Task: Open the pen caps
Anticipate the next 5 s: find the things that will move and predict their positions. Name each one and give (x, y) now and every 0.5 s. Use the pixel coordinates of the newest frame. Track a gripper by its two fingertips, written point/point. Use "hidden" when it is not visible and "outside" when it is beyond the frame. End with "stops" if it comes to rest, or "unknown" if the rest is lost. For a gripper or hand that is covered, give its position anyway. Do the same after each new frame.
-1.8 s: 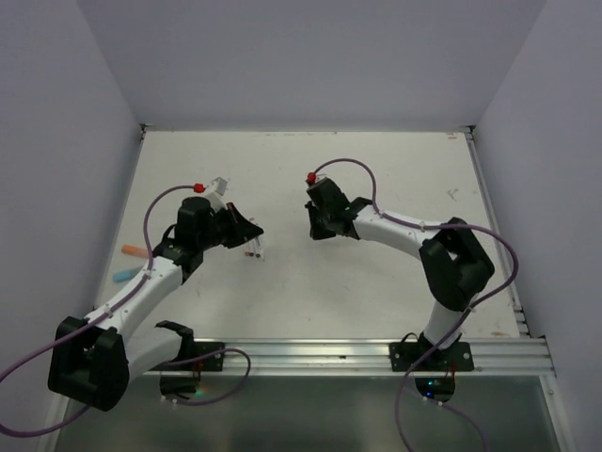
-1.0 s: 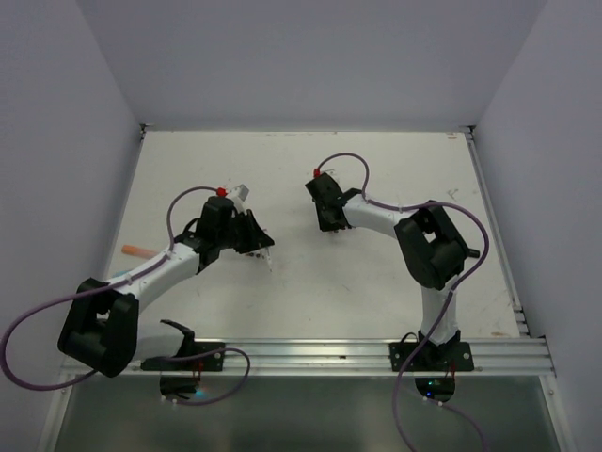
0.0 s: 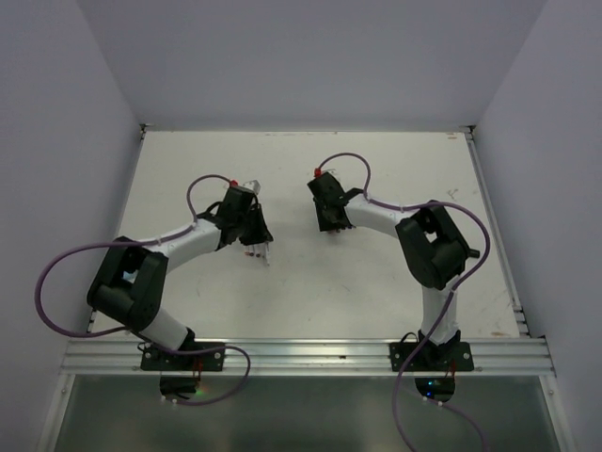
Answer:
black highlighter with blue tip: (464, 250) (464, 250) (464, 250) (464, 250) (464, 250) (464, 250) (464, 250) (464, 250) (464, 250) (462, 249) (400, 229)
bright blue highlighter cap: hidden hidden hidden hidden hidden (449, 248) (449, 248) (449, 248) (448, 248) (446, 251) (392, 239)
robot's left gripper: (270, 239)/(270, 239) (269, 238)/(270, 238) (268, 237)/(271, 237) (265, 233)/(271, 232) (259, 209)/(267, 207) (265, 204)/(273, 203) (268, 212)/(276, 211) (268, 214)/(277, 213) (269, 215)/(278, 214) (267, 220)/(275, 219) (271, 235)/(279, 234)
robot's right gripper: (326, 226)/(334, 224) (327, 208)/(336, 207) (340, 229)/(350, 228) (349, 232)/(360, 232) (385, 218)/(412, 231) (447, 228)/(463, 255) (453, 231)/(463, 258) (460, 232)/(465, 259) (462, 242)/(467, 260) (463, 247)/(464, 252) (397, 223)/(402, 227)

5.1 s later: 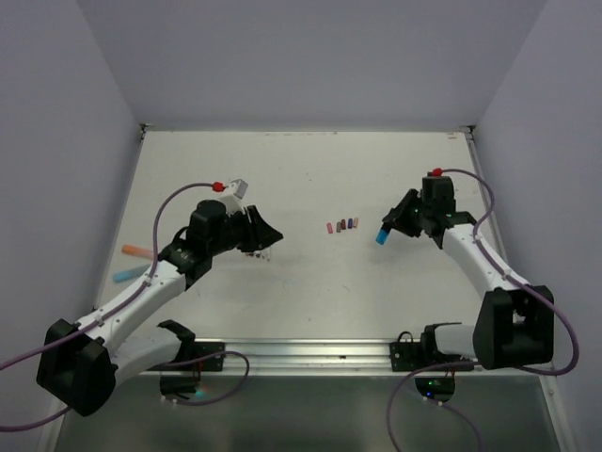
black highlighter with blue tip: (388, 225) (340, 239) (338, 237) (337, 238) (335, 239) (338, 233) (355, 247) (363, 269) (360, 278) (357, 281) (354, 279)
bright blue highlighter cap: (382, 236) (339, 255) (335, 254) (334, 255) (331, 256) (322, 266) hidden hidden (336, 286) (337, 287) (340, 289)
robot's left gripper: (273, 236)/(282, 235) (307, 249)/(313, 251) (326, 252)/(334, 253) (336, 254)/(338, 254) (335, 262)/(335, 262) (326, 280)/(327, 281) (310, 273)/(311, 273) (327, 283)/(328, 283) (334, 285)/(335, 285) (334, 283)/(342, 282) (313, 277)/(324, 275)
robot's right gripper: (386, 221)/(391, 224) (336, 235)/(342, 237) (334, 234)/(340, 236) (333, 233)/(339, 235) (333, 239)/(339, 241) (336, 218)/(341, 221) (355, 240)/(361, 241) (362, 270)/(369, 271) (359, 277)/(365, 277) (349, 275)/(355, 275) (346, 274)/(359, 275)

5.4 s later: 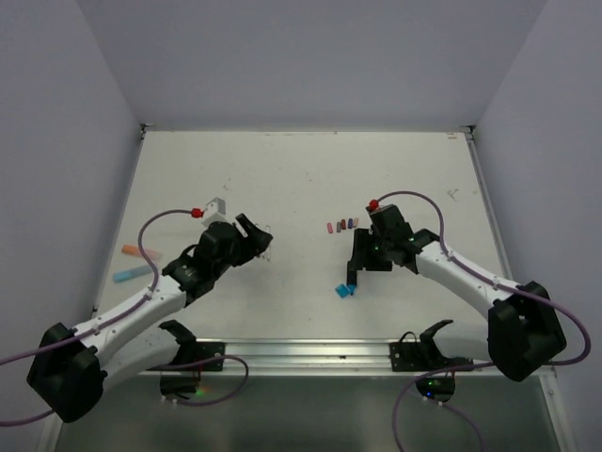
orange highlighter body: (145, 253) (145, 253) (145, 253) (144, 252) (145, 246) (184, 225) (252, 225) (302, 256) (328, 268) stops
orange highlighter cap: (129, 250) hidden hidden hidden hidden hidden (251, 206) (306, 236) (333, 249) stops
robot's left gripper: (252, 246)/(270, 236) (167, 243)/(181, 228) (148, 254)/(158, 238) (144, 258)/(154, 243) (150, 243)/(150, 242) (173, 221)/(174, 221) (256, 228)/(257, 228) (313, 278)/(314, 278) (326, 272)/(327, 272) (329, 268)/(330, 269) (310, 263)/(330, 269)
robot's right gripper: (350, 267)/(365, 267) (353, 263)/(368, 263) (355, 266)/(370, 265) (354, 265)/(370, 263) (354, 264)/(370, 263) (351, 262)/(367, 261) (336, 255)/(348, 255) (327, 252)/(338, 254) (330, 257)/(341, 259) (328, 262)/(331, 263) (330, 263)/(332, 264)

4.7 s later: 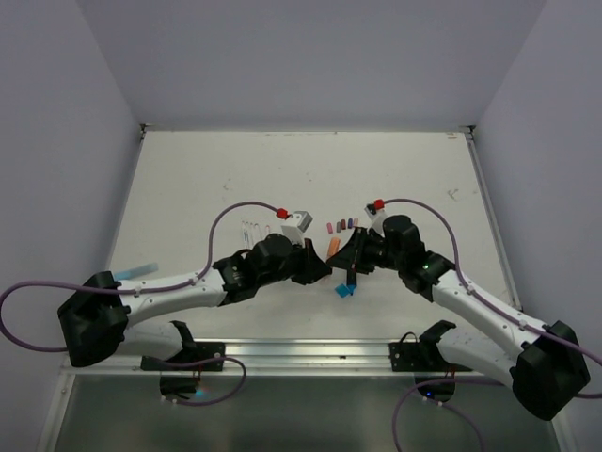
orange highlighter body: (330, 263) (331, 266) (325, 277) (321, 283) (320, 282) (320, 277) (319, 277) (317, 276) (319, 276) (327, 278) (336, 294)
orange highlighter cap: (334, 245) (334, 249) (326, 257) (323, 261) (320, 260) (319, 255) (318, 257) (317, 256) (318, 255) (322, 257) (313, 227)
robot's left gripper: (329, 268)/(330, 269) (301, 249)/(320, 255) (316, 255)/(328, 262) (327, 260)/(327, 261) (320, 257)/(321, 258) (320, 252)/(322, 252) (320, 255)/(322, 255) (321, 258)/(325, 260) (323, 259)/(324, 259) (323, 257)/(326, 256) (313, 223)/(315, 221)
robot's right gripper: (328, 262)/(330, 263) (329, 267)/(331, 268) (323, 279)/(324, 278) (320, 281)/(321, 281) (320, 285)/(322, 284) (313, 287)/(313, 286) (313, 290)/(313, 289) (312, 289)/(313, 288) (311, 288)/(312, 288) (321, 289)/(322, 288) (331, 315)/(333, 315)

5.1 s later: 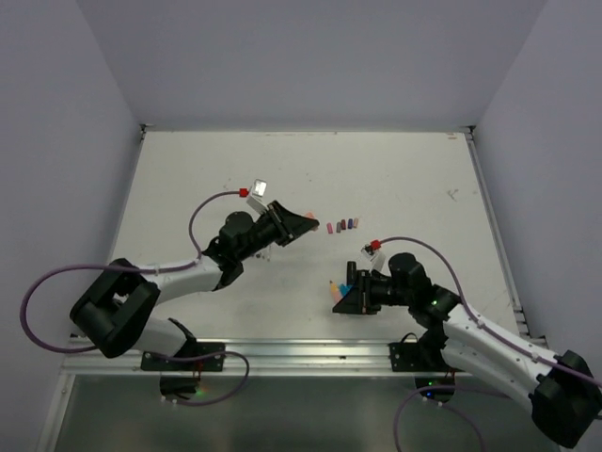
orange highlighter body: (338, 297) (364, 273) (368, 266) (361, 265) (355, 269) stops
orange highlighter cap: (311, 221) (321, 270) (329, 295) (331, 296) stops
robot's left gripper: (315, 223)/(317, 222) (322, 275)/(326, 275) (330, 294)/(335, 294) (327, 294)/(336, 292) (319, 294)/(330, 291) (277, 273)/(296, 266) (213, 260)/(240, 242) (157, 263)/(174, 235) (140, 285)/(148, 256) (140, 287)/(146, 259) (140, 280)/(144, 254)
robot's right gripper: (333, 309)/(335, 309) (363, 284)/(367, 284) (364, 276)/(367, 277) (357, 274)/(360, 274) (353, 273)/(362, 274) (350, 268)/(360, 269) (346, 258)/(356, 258) (350, 269)/(360, 269) stops

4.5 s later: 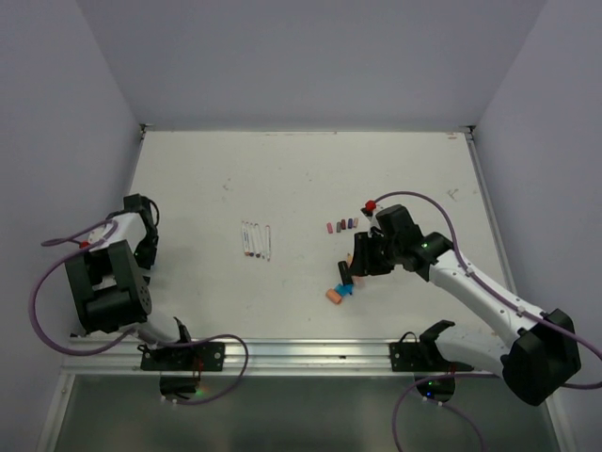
light blue highlighter: (135, 272) hidden hidden hidden (272, 242) (326, 260) (335, 258) (337, 259) (334, 265) (326, 284) (323, 282)
robot's left gripper: (140, 287)/(146, 259) (140, 280)/(144, 254) (143, 270)/(143, 270) (183, 231)/(184, 228) (273, 245)/(276, 244) (329, 267)/(332, 268) (331, 267)/(334, 268) (334, 268)/(338, 269) (302, 252)/(325, 257) (323, 257)/(330, 262) (329, 262)/(330, 262)
robot's right gripper: (349, 272)/(360, 270) (349, 271)/(359, 270) (349, 267)/(359, 265) (348, 266)/(357, 265) (334, 273)/(341, 273) (333, 262)/(340, 263) (336, 258)/(342, 259) (334, 258)/(335, 258) (333, 264)/(334, 265) (326, 281)/(326, 281) (323, 279)/(323, 279)

